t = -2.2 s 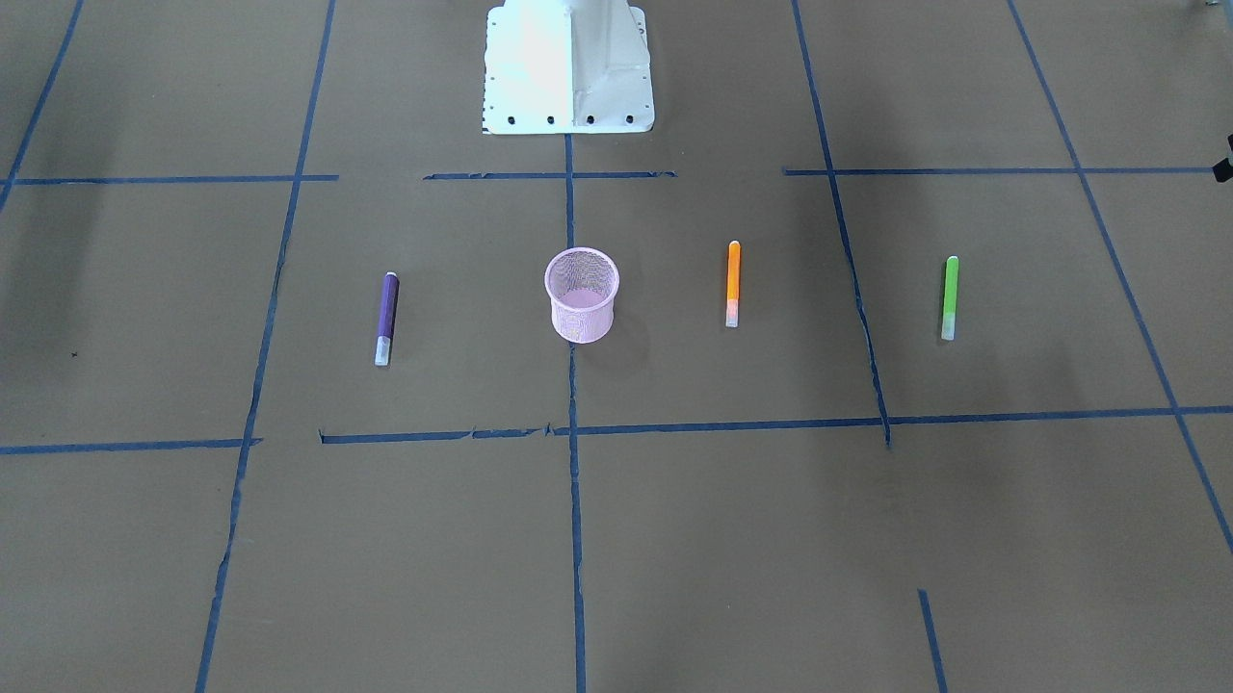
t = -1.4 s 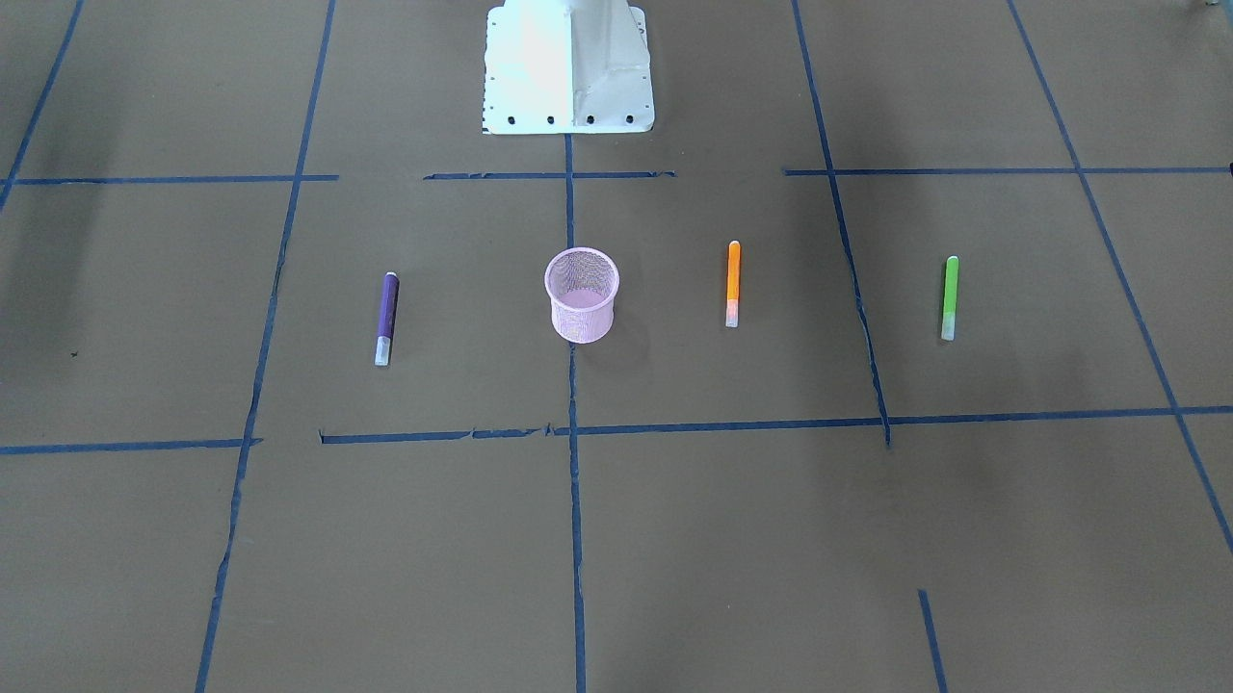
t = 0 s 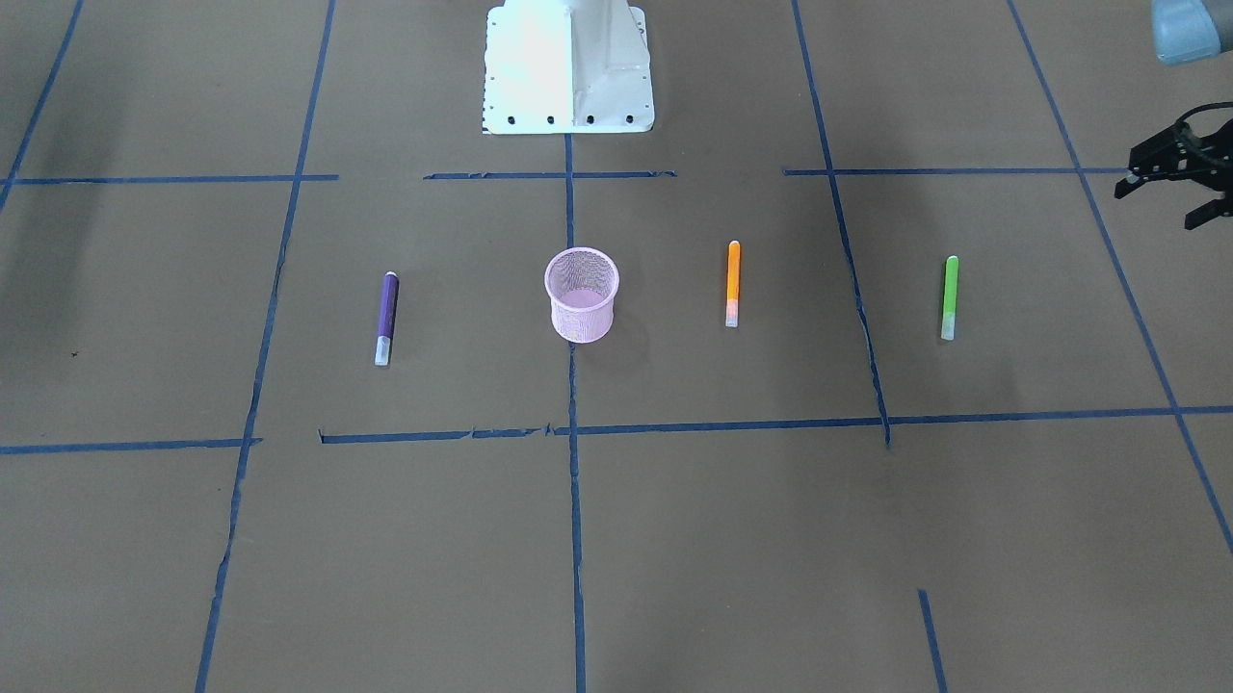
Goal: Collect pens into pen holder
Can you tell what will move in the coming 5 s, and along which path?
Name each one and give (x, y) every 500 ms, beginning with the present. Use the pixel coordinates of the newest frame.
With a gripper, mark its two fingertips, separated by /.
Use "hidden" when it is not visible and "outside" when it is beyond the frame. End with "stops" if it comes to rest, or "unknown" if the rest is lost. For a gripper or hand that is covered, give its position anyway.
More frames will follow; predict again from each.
green pen: (950, 298) (950, 298) (950, 298) (950, 298) (950, 298) (950, 298) (912, 285) (783, 246) (656, 224) (618, 246) (580, 268)
robot's left gripper: (1189, 221)/(1124, 193) (1076, 262)/(1015, 231) (1018, 295)/(956, 271) (992, 310)/(932, 289) (978, 310)/(931, 293) (956, 304)/(945, 300) (919, 299)/(908, 294) (767, 247)/(755, 240) (636, 241)/(622, 235) (590, 273)/(576, 268) (578, 287)/(563, 282)

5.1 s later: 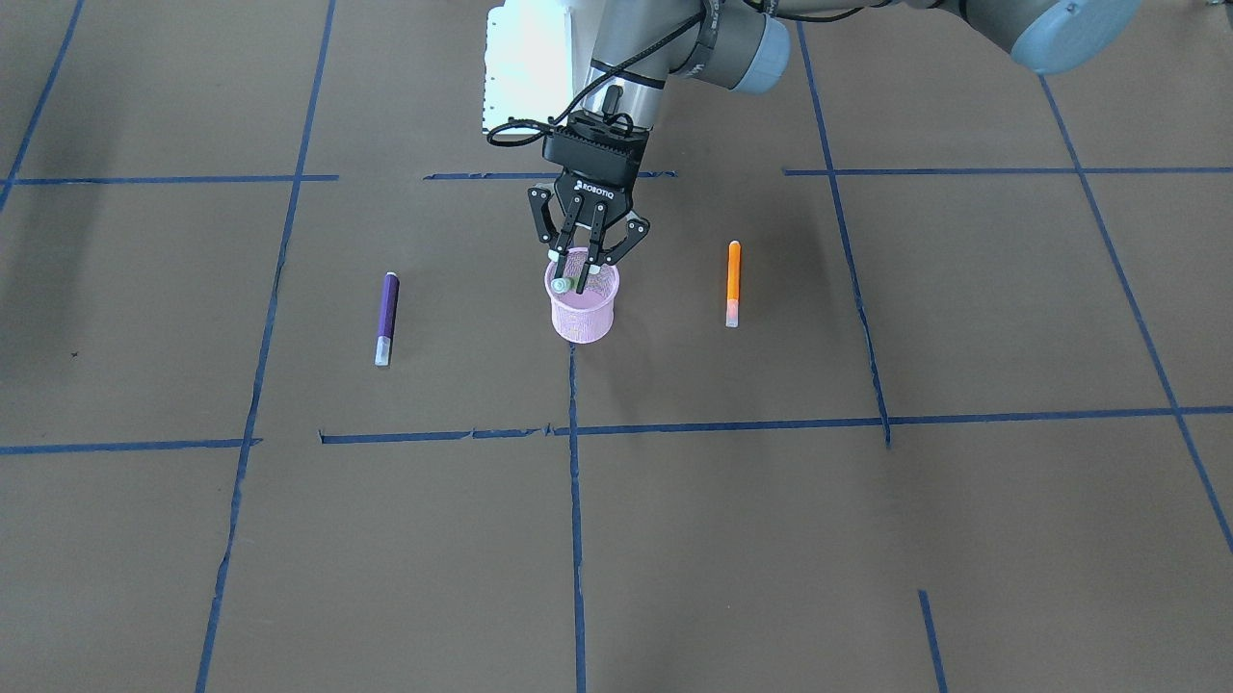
robot's left gripper: (578, 289)/(559, 282) (604, 289)/(534, 263) (631, 280)/(562, 253) (672, 276)/(605, 249) (678, 278)/(610, 251) (722, 289)/(658, 265) (761, 291)/(698, 270) (764, 290)/(701, 269) (764, 287)/(700, 266) (773, 277)/(709, 255) (777, 276)/(713, 253)
robot's right gripper: outside outside outside outside outside outside outside outside outside outside (4, 264)/outside

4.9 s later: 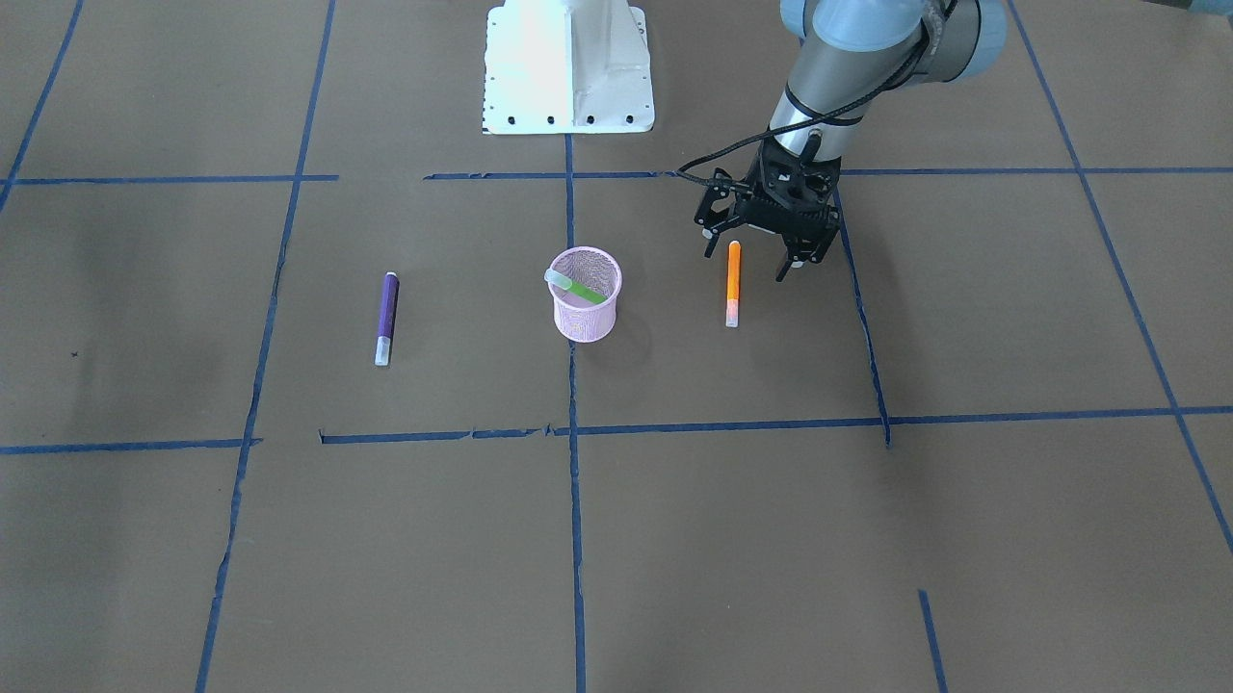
yellow pen: hidden hidden (514, 208) (533, 224) (563, 249) (572, 267) (580, 285) (586, 298) stops
robot's left gripper: (776, 275)/(711, 253) (791, 280)/(727, 257) (847, 296)/(782, 271) (858, 294)/(793, 268) (858, 293)/(792, 267) (844, 296)/(780, 272) (793, 302)/(731, 279) (779, 290)/(718, 273) (769, 297)/(711, 282) (755, 299)/(724, 291) (742, 296)/(730, 293)
robot's right gripper: outside (152, 243)/(137, 247) (453, 223)/(439, 228) (572, 237)/(558, 242) (580, 259)/(563, 264) (618, 222)/(555, 244) (571, 203)/(502, 234) (483, 213)/(416, 239) (463, 212)/(398, 237) (454, 209)/(388, 234) (450, 208)/(384, 233)

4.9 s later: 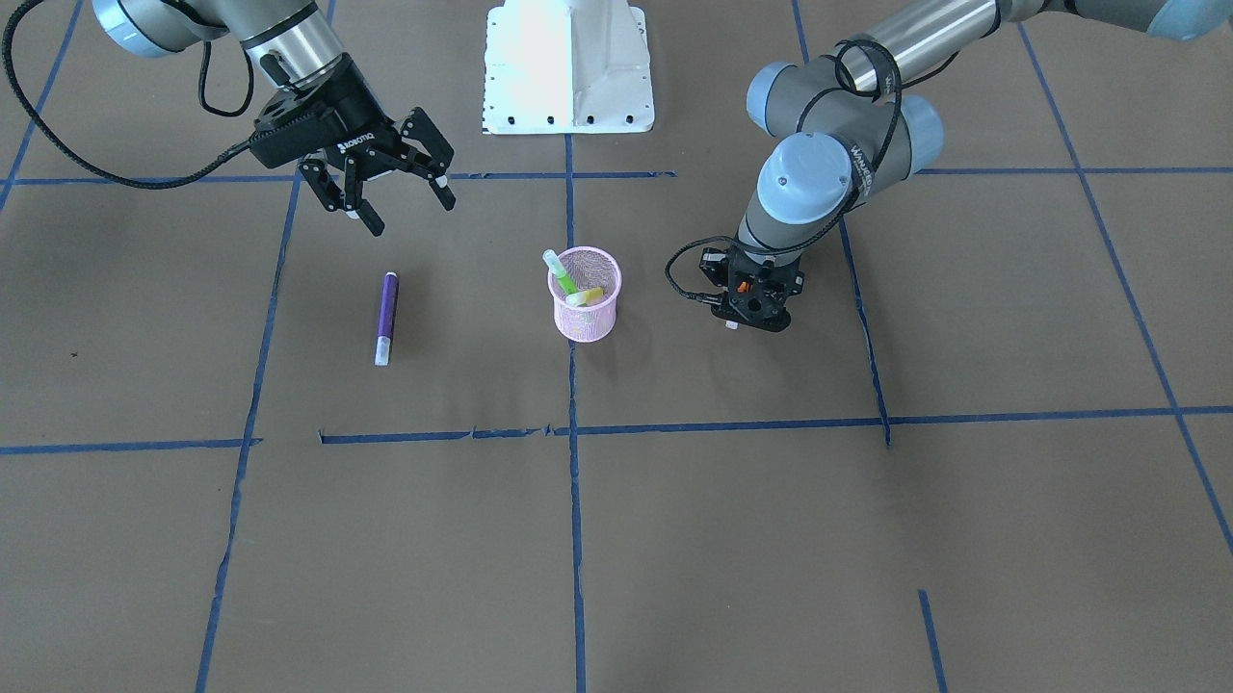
orange pen: (742, 289) (719, 274) (693, 264) (659, 265) (626, 265) (600, 269) (597, 281) (593, 293) stops
robot's left gripper: (744, 297)/(730, 293) (730, 286)/(719, 283) (688, 269)/(675, 264) (616, 279)/(601, 273) (598, 269)/(584, 264) (601, 279)/(588, 275) (619, 279)/(572, 264) (653, 284)/(582, 257) (787, 300)/(715, 278) (879, 286)/(807, 266) (917, 280)/(844, 257)
robot's right gripper: (450, 208)/(384, 233) (441, 203)/(375, 227) (412, 198)/(346, 222) (393, 207)/(328, 229) (392, 213)/(327, 234) (393, 215)/(328, 236) (392, 222)/(328, 241) (391, 259)/(328, 270) (415, 312)/(349, 316) (410, 334)/(343, 338) (415, 323)/(350, 327)

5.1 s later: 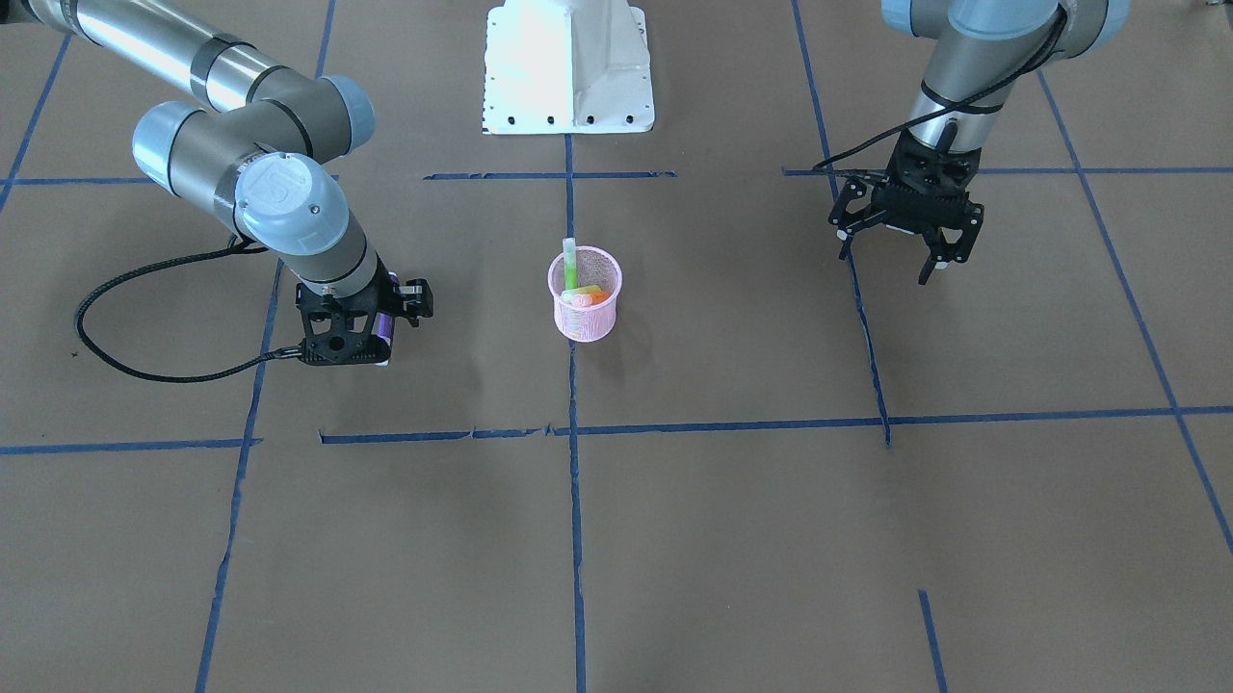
purple pen: (385, 318) (386, 318) (387, 318) (389, 317) (391, 316) (442, 280) (496, 241) (541, 216) (555, 236) (568, 255) (579, 273)
robot's right gripper: (416, 322)/(352, 326) (414, 323)/(358, 325) (407, 325)/(366, 327) (401, 327)/(372, 328) (398, 324)/(385, 325) (439, 294)/(426, 295) (523, 248)/(510, 251) (556, 224)/(541, 228) (557, 249)/(542, 252) (577, 261)/(562, 264) (595, 254)/(571, 260)

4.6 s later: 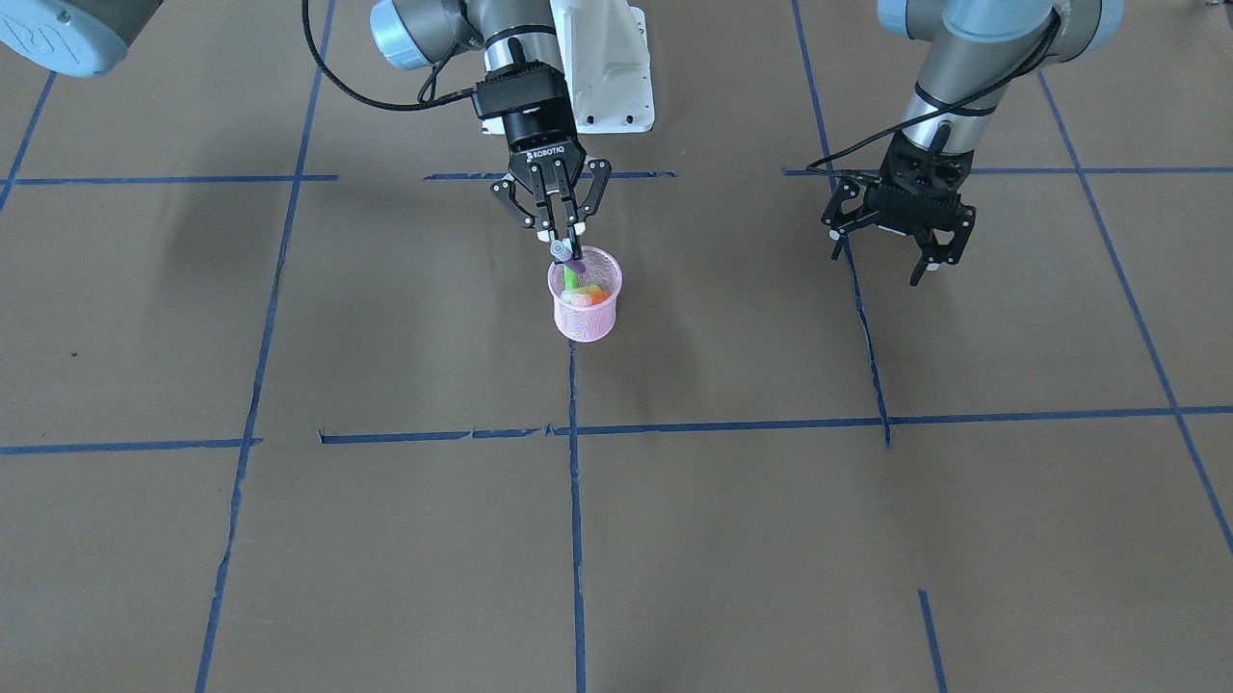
purple pen: (570, 258) (581, 276) (591, 294) stops
robot's left gripper: (910, 281)/(838, 257) (910, 281)/(839, 257) (915, 287)/(844, 263) (952, 305)/(882, 280) (1069, 323)/(997, 295) outside/(1168, 279) outside outside outside outside outside
robot's right gripper: (578, 262)/(564, 265) (600, 251)/(570, 258) (614, 225)/(540, 251) (493, 282)/(420, 306) (302, 314)/(227, 334) (28, 347)/outside outside outside outside outside outside

